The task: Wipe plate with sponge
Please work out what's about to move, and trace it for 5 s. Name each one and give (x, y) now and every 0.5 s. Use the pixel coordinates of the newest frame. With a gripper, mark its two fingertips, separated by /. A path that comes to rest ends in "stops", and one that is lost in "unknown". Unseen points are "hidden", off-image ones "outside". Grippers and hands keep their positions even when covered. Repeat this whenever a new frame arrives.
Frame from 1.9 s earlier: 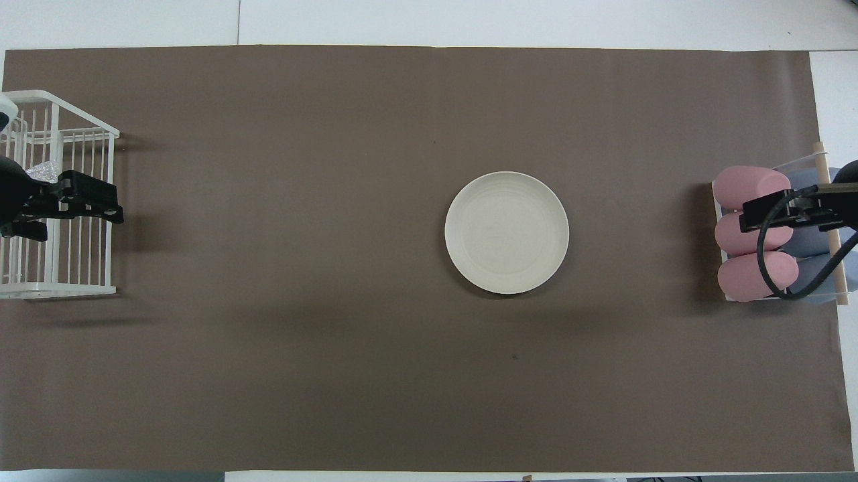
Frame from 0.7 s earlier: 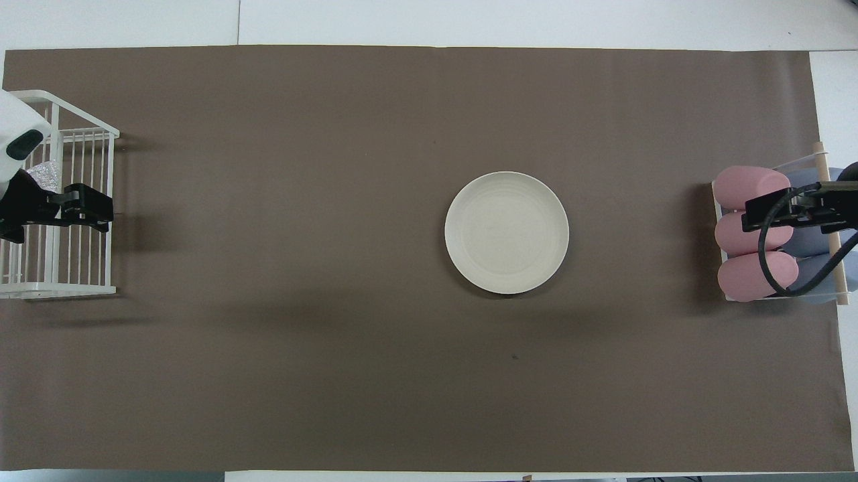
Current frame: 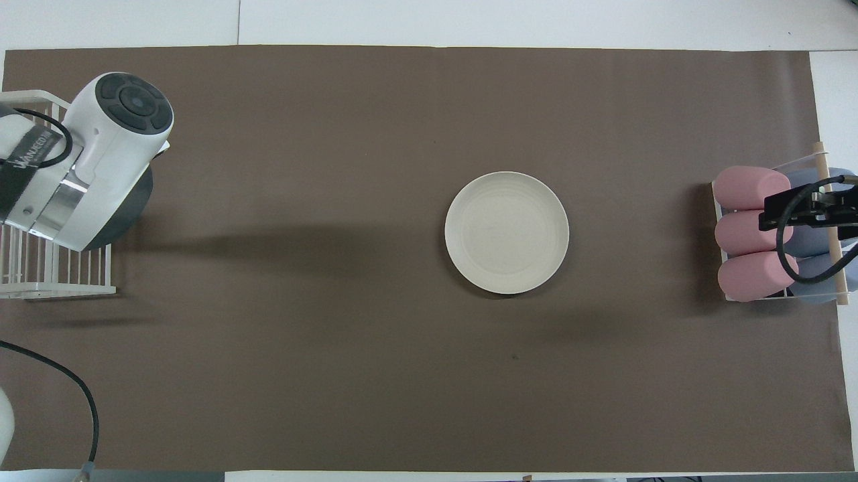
silver mesh sponge: hidden (13, 194) (11, 198) (20, 201) (88, 207) (170, 205) (237, 227) (313, 265) (377, 285) (391, 291) (388, 294)
robot's left gripper: (94, 205)/(20, 194) (85, 199)/(18, 181) (64, 198)/(24, 190) (41, 192)/(37, 191) (79, 184)/(76, 185) (172, 182)/(169, 183) (230, 215)/(229, 217) (290, 269)/(289, 270) (354, 281)/(353, 281) (360, 290)/(360, 291) (362, 297)/(362, 297)
robot's right gripper: (839, 230)/(765, 221) (828, 238)/(755, 213) (809, 261)/(746, 218) (789, 274)/(736, 220) (766, 284)/(721, 222) (744, 287)/(705, 222) (705, 285)/(673, 217) (617, 303)/(592, 231) (522, 317)/(508, 240) (449, 347)/(446, 271) (421, 336)/(421, 263)

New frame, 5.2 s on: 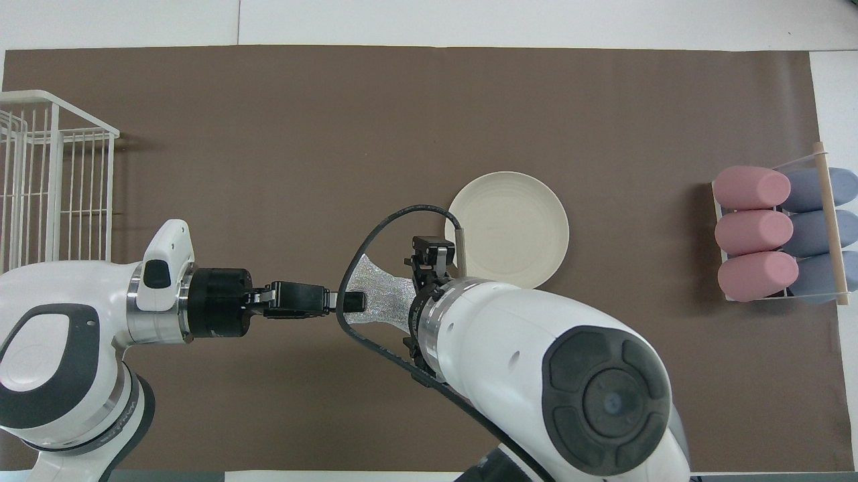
silver mesh sponge: (386, 295) (380, 299) (375, 305) (377, 305) (428, 270) (468, 252) (473, 259) (491, 255) (502, 251) (485, 257) (516, 242)
robot's left gripper: (362, 299)/(362, 300) (359, 302)/(359, 303) (358, 306)/(358, 307) (355, 318)/(351, 323) (320, 311)/(300, 324) (263, 314)/(225, 320) (219, 309)/(170, 311) stops
robot's right gripper: (409, 338)/(410, 266) (394, 333)/(395, 289) (391, 313)/(391, 304) (394, 312)/(394, 305) (467, 257)/(465, 251) (481, 247)/(480, 242) (485, 256)/(483, 252) (533, 237)/(531, 233) (503, 250)/(501, 246) (498, 252)/(496, 248) (528, 237)/(526, 233)

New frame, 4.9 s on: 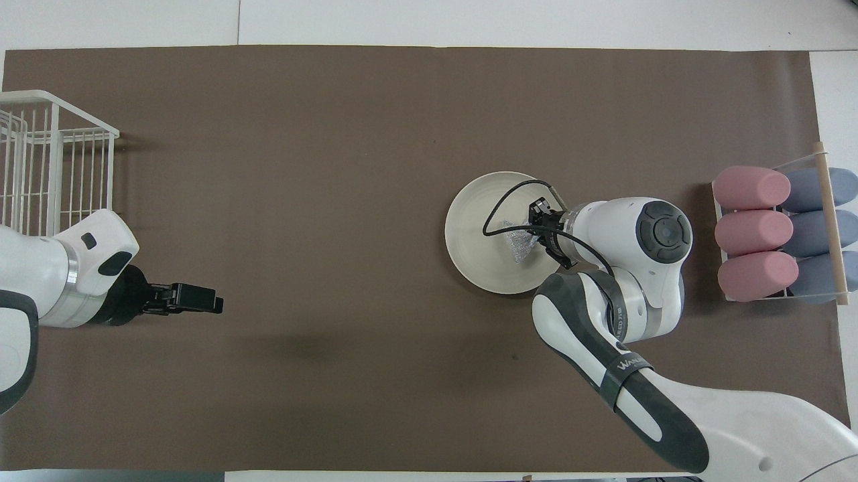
silver mesh sponge: (520, 240) (504, 248) (469, 264) (432, 245) (406, 234) (350, 228) (355, 218) (357, 218) (357, 218) (358, 219) (353, 224)
robot's left gripper: (217, 305)/(168, 308) (218, 304)/(168, 309) (222, 303)/(171, 309) (226, 296)/(177, 306) (267, 256)/(245, 286) (284, 211)/(278, 254) (309, 161)/(301, 208) (351, 187)/(335, 227) (354, 206)/(349, 217) (353, 211)/(351, 214) (337, 212)/(336, 214)
robot's right gripper: (533, 235)/(531, 231) (503, 249)/(501, 245) (480, 260)/(478, 256) (446, 247)/(445, 241) (408, 230)/(408, 224) (368, 231)/(367, 225) (372, 227)/(372, 221) (374, 226)/(373, 220) (374, 226)/(374, 220) (378, 231)/(376, 215) (462, 225)/(438, 170)

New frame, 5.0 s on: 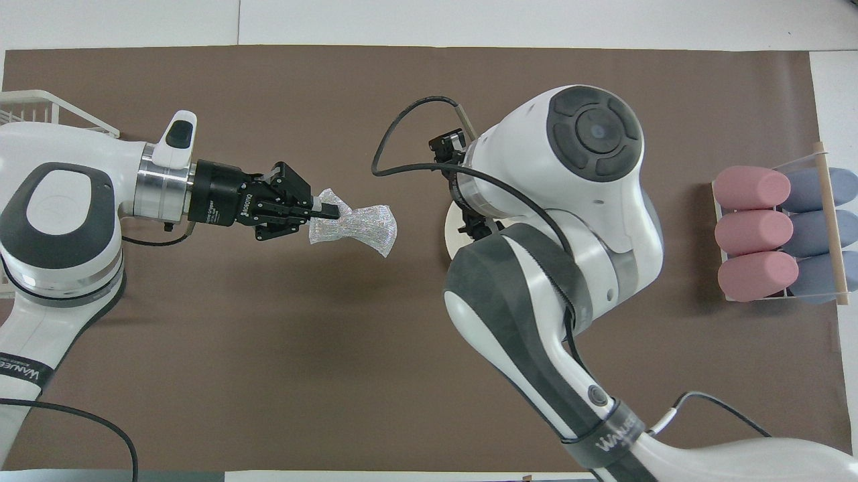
silver mesh sponge: (353, 224) (314, 230) (255, 244) (172, 256) (78, 241) hidden hidden hidden hidden hidden hidden
robot's left gripper: (337, 212)/(336, 214) (303, 214)/(301, 216) (251, 225)/(248, 226) (169, 232)/(165, 233) (52, 207)/(47, 207) (0, 205)/outside (7, 211)/(3, 211) (18, 213)/(14, 212) (50, 214)/outside (79, 216)/(6, 217) (96, 192)/(22, 211)
robot's right gripper: (462, 225)/(438, 170) (616, 187)/(568, 145) (669, 191)/(610, 170) (757, 207)/(689, 206) (783, 204)/(713, 205) (829, 205)/(757, 201) (830, 200)/(757, 197) stops

